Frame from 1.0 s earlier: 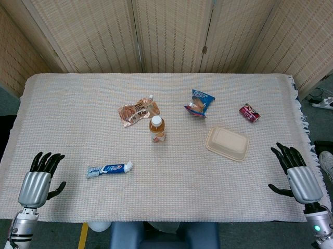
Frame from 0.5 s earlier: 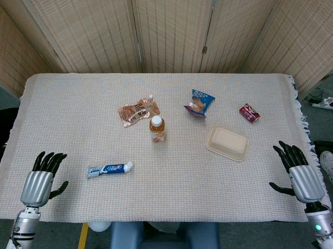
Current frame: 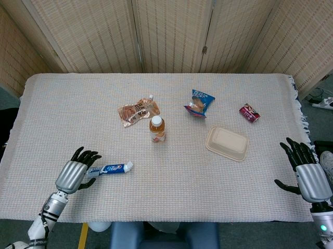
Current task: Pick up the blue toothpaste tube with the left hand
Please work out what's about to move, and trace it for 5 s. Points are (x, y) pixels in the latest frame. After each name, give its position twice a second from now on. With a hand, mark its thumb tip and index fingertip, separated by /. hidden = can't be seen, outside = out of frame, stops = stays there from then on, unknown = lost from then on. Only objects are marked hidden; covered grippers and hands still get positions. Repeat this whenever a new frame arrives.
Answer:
blue toothpaste tube: (110, 170) (110, 170) (110, 170) (111, 168) (118, 169) (132, 172) (140, 175) (142, 175) (141, 174) (141, 173) (144, 172)
left robot hand: (95, 178)/(101, 156) (106, 176)/(111, 159) (107, 174)/(110, 164) (109, 172)/(111, 164) (115, 173)/(118, 165) (128, 176)/(131, 168) (137, 179)/(140, 171) (138, 179)/(141, 171) (138, 178)/(141, 170) stops
right robot hand: (275, 181)/(280, 143) (275, 182)/(280, 144) (275, 182)/(281, 144) (275, 182)/(280, 144) (264, 180)/(267, 143) (219, 181)/(209, 151) (189, 186)/(173, 163) (178, 190)/(161, 167) (177, 189)/(161, 166) (180, 187)/(165, 164) (176, 185)/(161, 152)

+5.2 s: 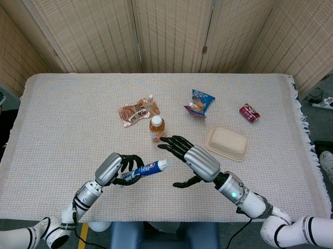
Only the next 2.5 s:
right robot hand: (173, 185)/(158, 146) (160, 187)/(150, 143) (150, 187)/(139, 144) (145, 185)/(134, 141) (150, 184)/(138, 139) (168, 175)/(160, 130)

